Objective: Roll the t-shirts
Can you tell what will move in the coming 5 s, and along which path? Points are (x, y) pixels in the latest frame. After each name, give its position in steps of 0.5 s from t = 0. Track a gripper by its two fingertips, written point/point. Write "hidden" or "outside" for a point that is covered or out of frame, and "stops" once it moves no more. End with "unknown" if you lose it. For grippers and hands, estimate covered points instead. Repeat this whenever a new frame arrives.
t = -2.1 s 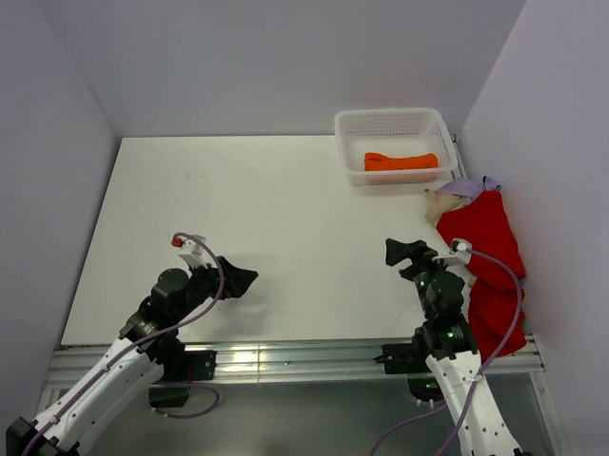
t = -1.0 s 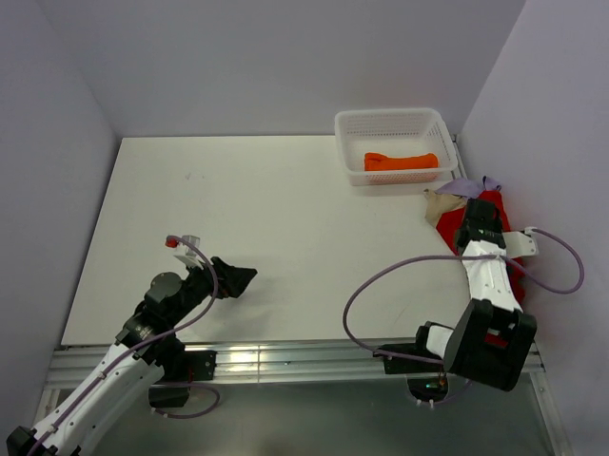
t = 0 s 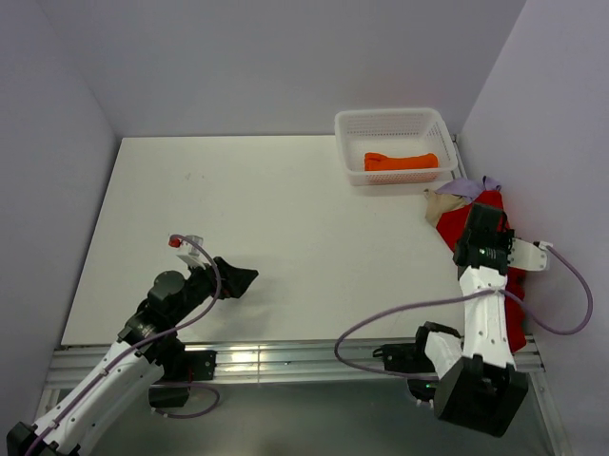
red t-shirt: (489, 270) (489, 270) (488, 269) (415, 217) (309, 241) (295, 276) (296, 285) (296, 284) (296, 280) (279, 280) (273, 280)
robot's left gripper: (235, 269)/(256, 271) (237, 270)/(257, 272) (239, 270)/(259, 273) (239, 270)/(258, 274) (237, 270)/(256, 274) (238, 271)/(257, 275) (238, 272)/(256, 274) (247, 274)/(247, 274) (214, 241)/(214, 241) (193, 239)/(193, 239) (194, 232)/(194, 232)
robot's right gripper: (493, 244)/(493, 244) (490, 249)/(490, 276) (492, 269)/(492, 269) (412, 170)/(412, 170) (348, 166)/(354, 168) (337, 263)/(356, 264) (300, 309)/(317, 301) (305, 310)/(305, 310) (362, 265)/(374, 269) (340, 280)/(350, 281) (326, 314)/(338, 313)

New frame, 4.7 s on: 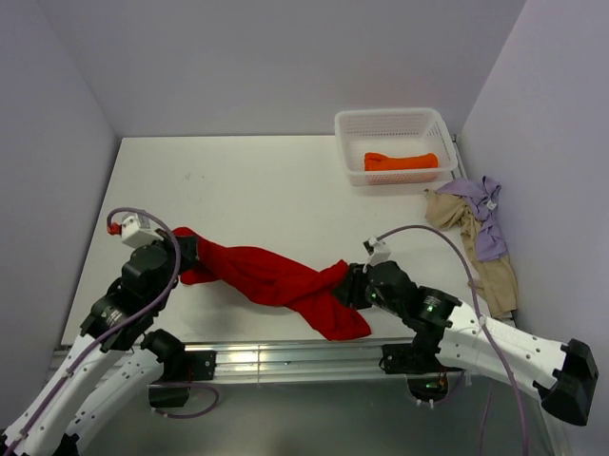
red t-shirt: (273, 280) (273, 280) (273, 280) (274, 278) (288, 270) (311, 263) (326, 265) (332, 267) stops
robot's left gripper: (194, 236)/(194, 236) (194, 231)/(194, 231) (193, 230)/(193, 230) (190, 229)/(190, 229) (187, 221)/(187, 221) (177, 227)/(199, 211) (193, 238)/(217, 222) (205, 242)/(219, 232) (213, 247)/(227, 236) (220, 245)/(223, 242) (212, 250)/(224, 241)
robot's right gripper: (331, 292)/(340, 291) (326, 318)/(338, 316) (327, 324)/(336, 322) (328, 310)/(328, 310) (350, 222)/(350, 222) (367, 178)/(367, 178) (405, 194)/(405, 194) (422, 198)/(422, 198) stops

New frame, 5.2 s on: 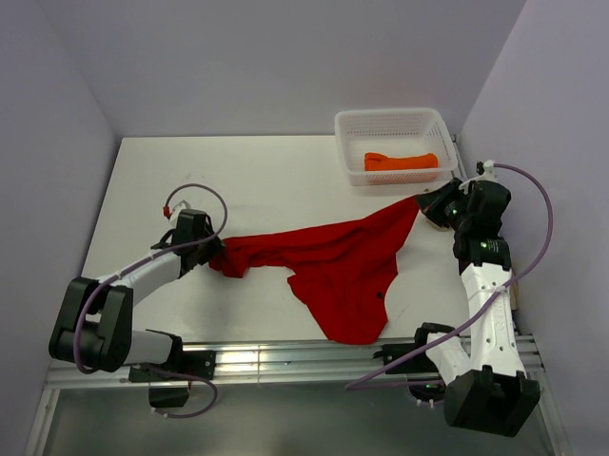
red t-shirt: (333, 267) (333, 267) (324, 262) (310, 238) (272, 262) (293, 289) (292, 250) (267, 184) (282, 201) (282, 270) (257, 296)
robot's left gripper: (214, 251)/(223, 244) (220, 246)/(224, 244) (214, 231)/(214, 231) (150, 181)/(150, 181) (34, 218)/(34, 218) (62, 203)/(62, 203) (114, 158)/(114, 158) (64, 121)/(64, 121) (23, 161)/(23, 161) (80, 159)/(80, 159) (147, 216)/(147, 216)
robot's right gripper: (417, 197)/(417, 197) (416, 198)/(416, 198) (412, 196)/(412, 196) (406, 167)/(406, 167) (464, 217)/(464, 217) (452, 190)/(452, 190) (407, 107)/(407, 107) (370, 46)/(370, 46) (431, 109)/(431, 109) (436, 113)/(436, 113) (321, 170)/(321, 170)

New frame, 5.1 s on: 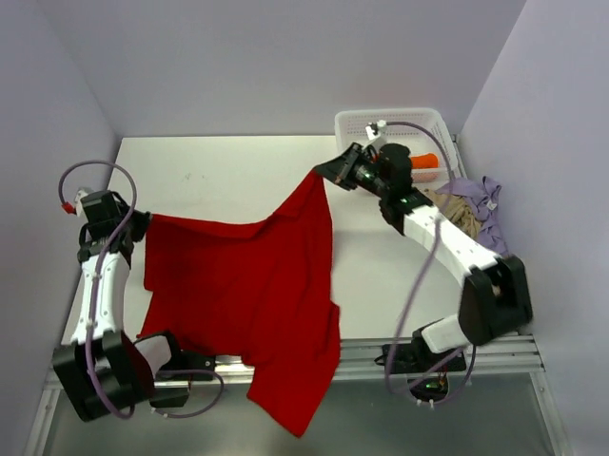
red t-shirt: (254, 295) (247, 242) (246, 194) (245, 193) (245, 193) (246, 193) (246, 193) (246, 194) (246, 194) (246, 194) (250, 199)
robot's left gripper: (149, 216)/(149, 216) (148, 175)/(148, 175) (142, 174)/(151, 147) (151, 227)/(163, 200) (159, 249)/(169, 224) (161, 258)/(170, 233) (158, 265)/(166, 243) (163, 267)/(169, 251) (166, 268)/(171, 257) (174, 263)/(174, 263) (171, 271)/(171, 271)
robot's right gripper: (315, 167)/(315, 167) (294, 103)/(296, 104) (319, 115)/(328, 126) (341, 175)/(347, 179) (342, 232)/(354, 238) (340, 248)/(350, 253) (343, 252)/(343, 252) (345, 254)/(345, 254) (345, 254)/(345, 254) (345, 254)/(345, 254) (354, 257)/(354, 257)

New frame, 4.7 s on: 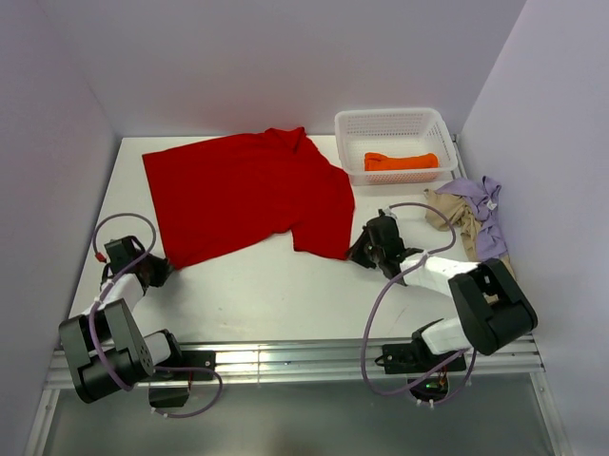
robot's left gripper: (173, 266)/(173, 266) (168, 271)/(168, 271) (164, 272)/(164, 272) (157, 271)/(157, 271) (156, 266)/(156, 266) (158, 267)/(158, 267) (155, 260)/(155, 260) (153, 251)/(153, 251) (153, 250)/(153, 250) (151, 247)/(151, 247) (152, 237)/(152, 237)
robot's right gripper: (346, 254)/(346, 254) (357, 257)/(357, 257) (352, 255)/(352, 255) (346, 231)/(346, 231) (333, 204)/(333, 204) (324, 189)/(324, 189) (317, 174)/(317, 174) (310, 160)/(310, 160) (314, 155)/(314, 155) (313, 148)/(313, 148) (315, 146)/(315, 146)

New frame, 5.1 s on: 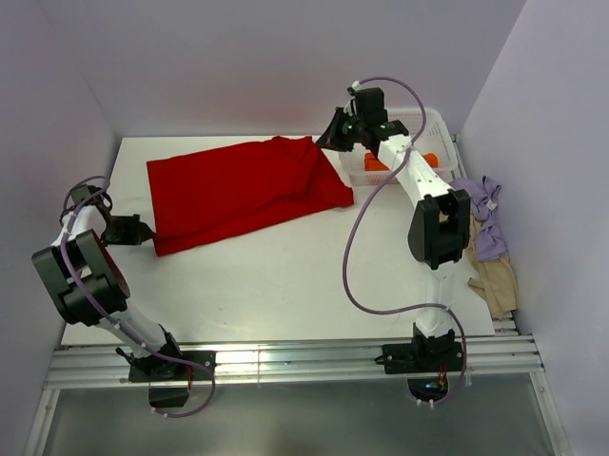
robot's left gripper: (154, 236)/(154, 236) (154, 233)/(154, 233) (154, 229)/(154, 229) (153, 232)/(155, 213) (157, 232)/(162, 210) (172, 248)/(179, 223) (167, 247)/(177, 221) (170, 256)/(179, 232) (169, 263)/(175, 242) (164, 249)/(166, 239) (161, 242)/(161, 242)
robot's right gripper: (316, 145)/(316, 145) (313, 141)/(313, 141) (313, 134)/(313, 134) (309, 130)/(318, 136) (326, 174)/(337, 180) (340, 198)/(353, 209) (346, 197)/(354, 210) (348, 196)/(350, 199) (356, 202)/(356, 202) (360, 206)/(360, 206) (361, 212)/(361, 212)

